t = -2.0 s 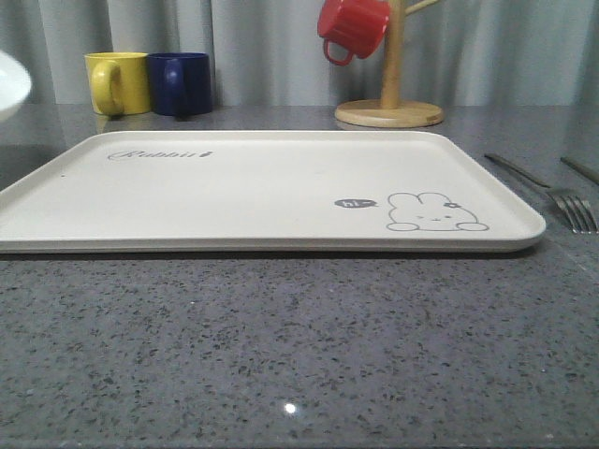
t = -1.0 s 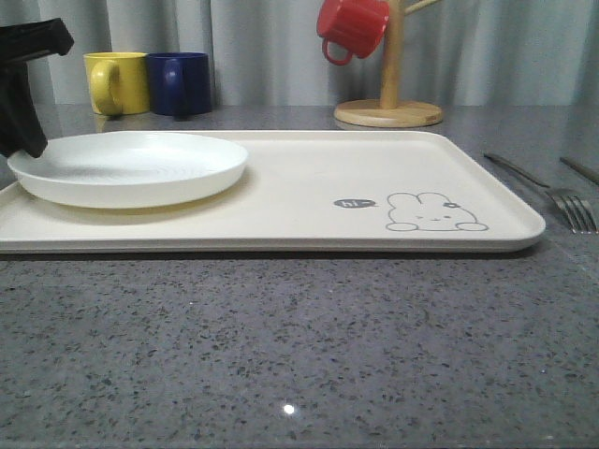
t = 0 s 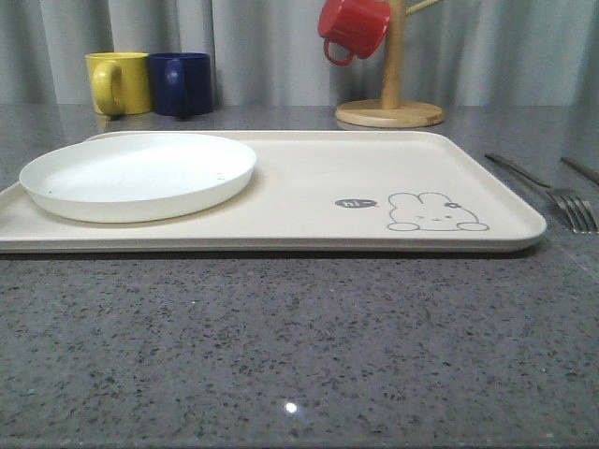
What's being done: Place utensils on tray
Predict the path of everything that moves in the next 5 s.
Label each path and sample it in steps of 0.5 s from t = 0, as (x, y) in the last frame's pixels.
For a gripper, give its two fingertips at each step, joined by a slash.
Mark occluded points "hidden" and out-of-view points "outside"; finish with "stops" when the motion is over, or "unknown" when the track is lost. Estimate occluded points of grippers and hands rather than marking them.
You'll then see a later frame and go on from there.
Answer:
metal fork: (547, 190) (547, 190) (547, 190) (547, 190) (547, 190) (547, 190) (546, 190) (546, 190) (545, 190) (520, 130) (389, 143)
robot's right gripper: outside outside outside outside outside outside outside (519, 136)/(569, 140) (500, 170)/(534, 174) (504, 135)/(509, 135) (342, 120)/(347, 121)

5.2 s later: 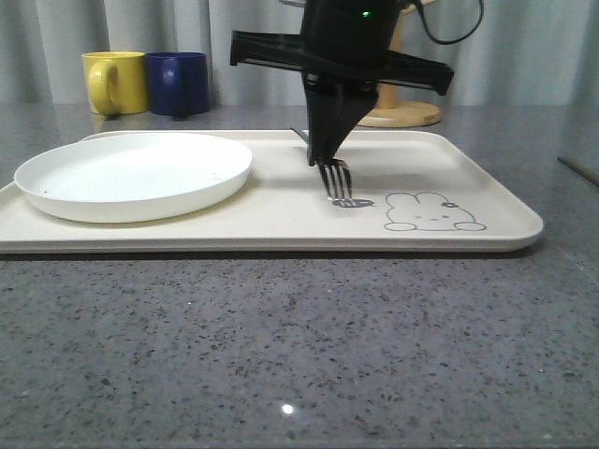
metal fork: (325, 165) (308, 178) stops
pair of metal chopsticks: (586, 174) (586, 174) (586, 174) (586, 174) (586, 174) (585, 176) (584, 179) (556, 156) (496, 96) (405, 158) (380, 178)
robot's right gripper: (298, 143)/(304, 144) (286, 159)/(293, 161) (271, 139)/(319, 149) (391, 74)/(441, 77) (514, 138)/(571, 138) (559, 175)/outside (575, 182)/outside (580, 164)/(596, 164) (454, 72)/(468, 74) (362, 145)/(375, 148) (352, 146)/(373, 150)

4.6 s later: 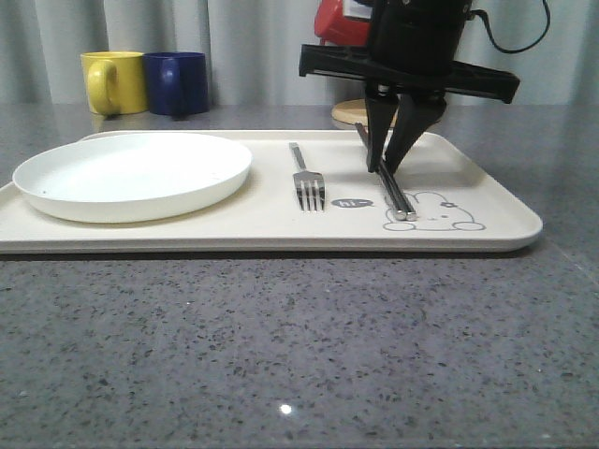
pair of metal chopsticks: (386, 174) (378, 179) (373, 182) stops
metal spoon: hidden hidden hidden hidden hidden hidden hidden (509, 134) (450, 178) stops
robot's right gripper: (359, 149)/(372, 152) (346, 144)/(377, 150) (427, 57)/(464, 60) outside outside outside outside (449, 118)/(453, 119) (419, 158)/(423, 159) (408, 139)/(432, 144) (554, 31)/(554, 31)

